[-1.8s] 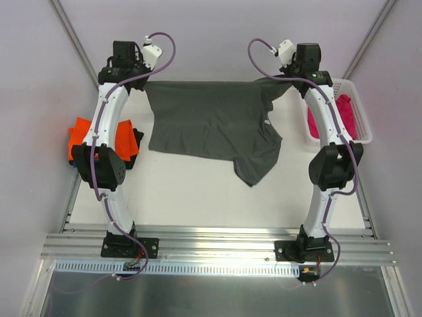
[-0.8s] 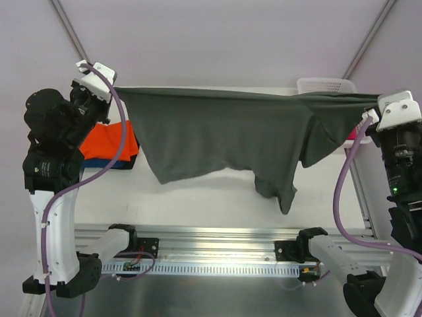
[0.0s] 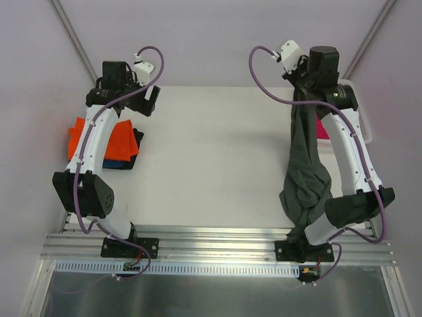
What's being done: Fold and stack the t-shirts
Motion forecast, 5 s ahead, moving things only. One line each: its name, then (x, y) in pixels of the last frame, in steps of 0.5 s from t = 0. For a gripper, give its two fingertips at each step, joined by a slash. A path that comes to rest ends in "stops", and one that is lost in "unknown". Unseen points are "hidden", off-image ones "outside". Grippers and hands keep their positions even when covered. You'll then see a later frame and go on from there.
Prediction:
dark grey t-shirt: (305, 175) (258, 152) (243, 144) (244, 145) (248, 143) (259, 142) (259, 143) (260, 143) (255, 146) (246, 147) (241, 147)
robot's left gripper: (134, 97)/(154, 108) (122, 95)/(145, 100) (107, 92)/(134, 96) (108, 91)/(133, 94) (146, 104)/(166, 114) (196, 146)/(205, 159) (239, 145)/(242, 158) (255, 162)/(255, 165) (226, 149)/(226, 150) (197, 114)/(197, 115) (198, 119)/(209, 132)
robot's right gripper: (300, 75)/(300, 75) (267, 55)/(267, 55) (257, 75)/(257, 75) (242, 50)/(242, 50) (296, 94)/(296, 94) (314, 98)/(314, 98) (312, 102)/(312, 102) (313, 101)/(313, 101) (320, 97)/(320, 97) (321, 93)/(321, 93) (300, 98)/(300, 98)

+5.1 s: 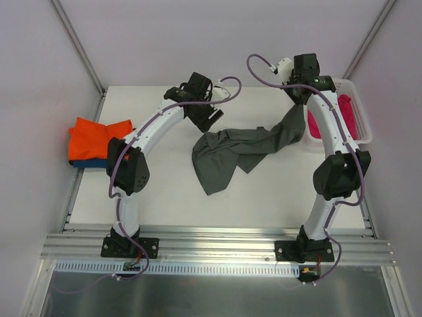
dark grey t-shirt: (241, 148) (241, 148) (241, 148) (241, 148) (237, 136) (244, 127) (269, 131) (249, 158) (231, 153) (228, 140) (233, 123)
robot's left gripper: (199, 118)/(208, 130) (210, 143)/(216, 152) (210, 141)/(215, 150) (210, 145)/(210, 145) (193, 108)/(194, 109) (171, 95)/(172, 96) (132, 89)/(133, 90) (158, 102)/(159, 103) (164, 99)/(164, 100) (170, 104)/(170, 105) (163, 93)/(163, 94)
robot's right gripper: (300, 98)/(300, 98) (300, 96)/(300, 96) (301, 96)/(301, 96) (300, 97)/(300, 97) (308, 88)/(308, 88) (340, 75)/(340, 75) (402, 93)/(402, 93) (350, 81)/(350, 81) (293, 84)/(293, 84) (286, 92)/(286, 92) (304, 71)/(304, 71)

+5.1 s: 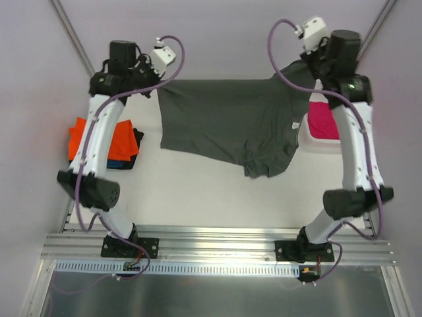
dark grey t-shirt: (234, 120) (249, 133) (241, 143) (230, 142) (227, 135) (226, 134) (222, 138) (220, 151) (225, 164) (226, 168) (227, 173)
robot's left gripper: (156, 84)/(157, 85) (121, 81)/(122, 83) (138, 81)/(139, 82) (156, 104)/(157, 105) (155, 97)/(156, 97) (156, 99)/(156, 99) (161, 99)/(162, 99) (172, 117)/(172, 118) (127, 103)/(128, 104) (126, 70)/(127, 71) (168, 119)/(169, 119)
robot's right gripper: (318, 59)/(318, 59) (403, 83)/(403, 83) (356, 71)/(356, 71) (299, 90)/(299, 90) (296, 88)/(296, 88) (294, 93)/(294, 93) (288, 104)/(288, 104) (291, 129)/(291, 129) (343, 143)/(343, 143) (357, 83)/(357, 83) (302, 116)/(302, 116)

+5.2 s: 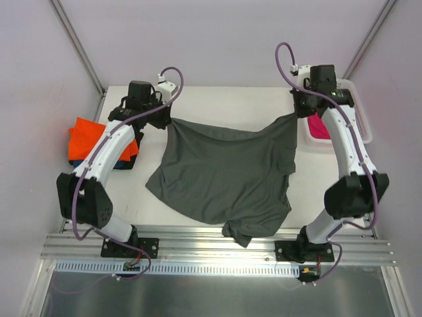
dark grey t-shirt: (228, 175) (225, 162) (223, 154) (222, 148) (221, 151) (221, 152) (220, 153) (220, 155) (221, 158) stops
robot's left gripper: (169, 120)/(170, 120) (165, 107)/(166, 107) (158, 105)/(159, 106) (157, 104)/(157, 105) (154, 107)/(155, 107) (153, 108)/(154, 108) (153, 109)/(153, 109) (152, 112)/(153, 112) (153, 129)/(153, 129) (146, 131)/(161, 136) (155, 112)/(171, 116)
robot's right gripper: (296, 113)/(296, 113) (279, 97)/(279, 97) (275, 90)/(275, 90) (275, 90)/(275, 90) (270, 104)/(270, 104) (273, 105)/(273, 105) (272, 115)/(272, 115) (274, 117)/(274, 117) (268, 138)/(268, 138) (264, 144)/(268, 141) (257, 127)/(266, 123)

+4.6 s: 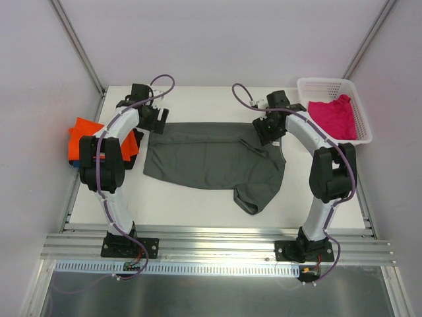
robot's left gripper: (145, 127)/(162, 132) (164, 118)/(178, 120) (160, 131)/(174, 134) (143, 160)/(159, 165) (138, 176)/(152, 177) (142, 175)/(154, 175) (149, 174)/(150, 173) (148, 136)/(157, 136) (150, 149)/(162, 149) (158, 144)/(163, 144) (161, 140)/(166, 140)
robot's right gripper: (262, 144)/(270, 140) (249, 129)/(258, 126) (255, 153)/(264, 149) (257, 177)/(267, 172) (248, 176)/(256, 169) (240, 170)/(248, 163) (239, 181)/(245, 175) (235, 182)/(241, 176) stops

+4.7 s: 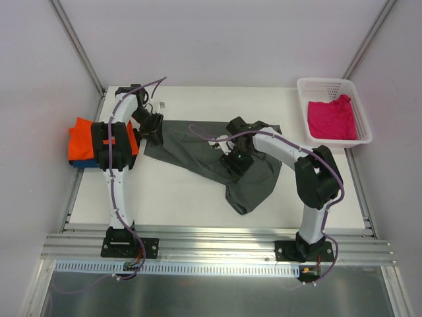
robot's left gripper: (158, 144)/(163, 143) (163, 141)/(168, 140) (172, 140)/(177, 140) (174, 138)/(179, 139) (161, 131)/(167, 131) (163, 139)/(169, 139) (166, 139)/(171, 139) (166, 144)/(167, 144) (159, 137)/(160, 137) (156, 147)/(157, 147) (156, 147)/(157, 148)
robot's right gripper: (234, 182)/(240, 175) (234, 180)/(240, 173) (234, 181)/(240, 173) (232, 180)/(238, 172) (232, 180)/(237, 172) (232, 180)/(237, 172) (231, 179)/(236, 172) (235, 183)/(240, 175) (250, 194)/(253, 184) (248, 202)/(251, 190) (249, 215)/(250, 200)

